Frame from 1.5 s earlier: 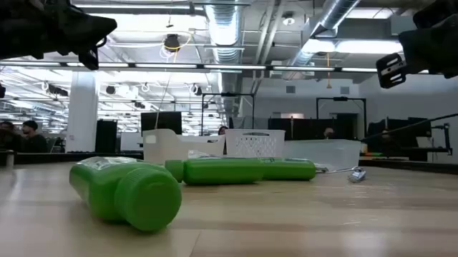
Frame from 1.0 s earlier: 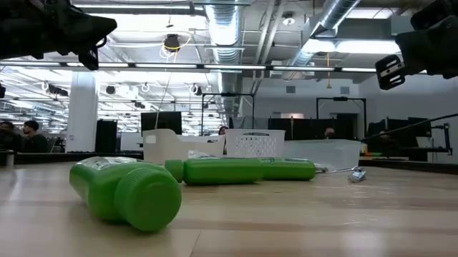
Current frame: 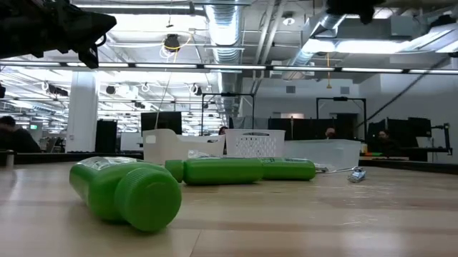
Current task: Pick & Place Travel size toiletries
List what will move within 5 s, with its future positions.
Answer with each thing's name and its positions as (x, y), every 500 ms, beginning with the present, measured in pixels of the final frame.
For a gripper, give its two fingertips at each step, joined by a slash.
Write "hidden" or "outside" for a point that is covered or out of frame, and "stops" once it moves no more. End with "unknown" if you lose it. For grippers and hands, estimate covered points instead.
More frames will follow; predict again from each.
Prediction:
clear plastic packet: (305, 166) (305, 166) (305, 166) (305, 166) (301, 164) (289, 153) (276, 96) (291, 103) (307, 131) (316, 148) hidden
robot's right gripper: (324, 5)/(325, 13) (295, 92)/(312, 99) (297, 146)/(314, 146) (298, 168)/(315, 169) (299, 170)/(302, 171) (299, 152)/(299, 152) (291, 88)/(291, 88) (306, 95)/(306, 95) (323, 130)/(323, 130) (325, 142)/(327, 142) (288, 86)/(302, 93)

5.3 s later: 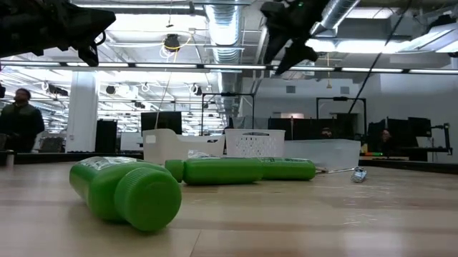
clear plastic packet: (219, 163) (219, 163) (219, 163) (218, 163) (217, 163) (218, 155) (225, 117) (233, 80) (269, 92) (306, 114) (312, 137)
robot's right gripper: (263, 65)/(275, 76) (241, 115)/(252, 124) (243, 149)/(258, 156) (237, 164)/(251, 170) (242, 165)/(244, 166) (242, 156)/(242, 156) (238, 101)/(238, 101) (249, 66)/(249, 66) (292, 93)/(292, 93) (318, 104)/(318, 104) (321, 130)/(321, 130)

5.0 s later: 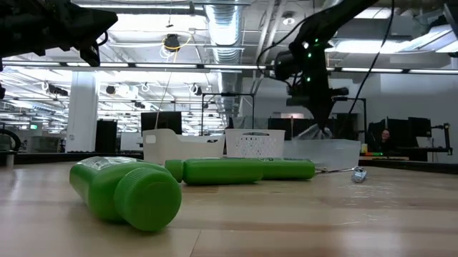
clear plastic packet: (312, 137) (313, 147) hidden hidden hidden hidden hidden hidden hidden hidden hidden
robot's left gripper: (118, 18)/(118, 18) (118, 17)/(117, 17) (117, 16)/(117, 16) (117, 17)/(117, 17) (117, 17)/(117, 16) (121, 23)/(121, 23) stops
robot's right gripper: (321, 130)/(321, 130) (320, 136)/(322, 135) (289, 105)/(301, 107) (252, 76)/(264, 84) (222, 119)/(231, 124) (194, 137)/(203, 138) (187, 142)/(197, 142) (188, 143)/(202, 143) (198, 162)/(210, 157) (203, 170)/(213, 165) (212, 169)/(212, 168)

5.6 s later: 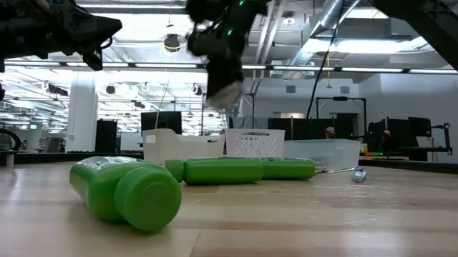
plastic-wrapped oval soap: (225, 98) (271, 85) (295, 94) (307, 123) (310, 146) (308, 158) stops
robot's right gripper: (209, 103)/(209, 103) (259, 92)/(259, 92) (286, 103)/(286, 103) (296, 135)/(296, 135) (298, 146)/(299, 146) (286, 109)/(295, 112) (308, 90)/(307, 98) (337, 138)/(331, 144) (331, 157)/(328, 162) (335, 173)/(332, 175) (335, 173)/(332, 176)

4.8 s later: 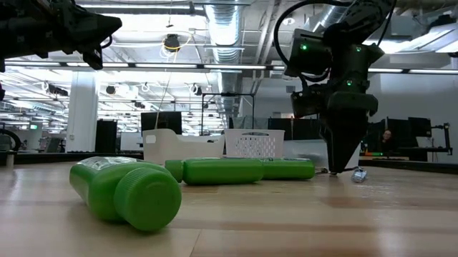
silver razor: (348, 173) (348, 173) (348, 173) (348, 172) (362, 170) (344, 131) hidden hidden hidden hidden hidden
robot's right gripper: (335, 173)/(332, 176) (339, 182)/(335, 182) (341, 185)/(338, 183) (346, 185)/(345, 185) (360, 176)/(359, 176) (344, 139)/(343, 139) (254, 80)/(255, 81) (248, 123)/(249, 123) (248, 138)/(250, 138) (258, 104)/(262, 111) (309, 96)/(302, 108)

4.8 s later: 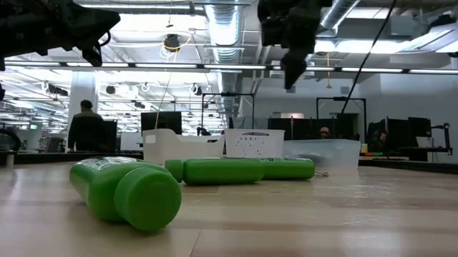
small metal scissors: (319, 173) (319, 173) (319, 173) (319, 173) (317, 159) (263, 100) (245, 118) hidden hidden hidden hidden
robot's right gripper: (289, 76)/(286, 88) (315, 134)/(305, 142) (321, 175)/(311, 176) (313, 177)/(310, 177) (317, 160)/(315, 160) (260, 85)/(261, 87) (244, 112)/(246, 113) (251, 138)/(253, 139) (249, 137)/(254, 139) (268, 70)/(266, 81) (303, 116)/(287, 124)

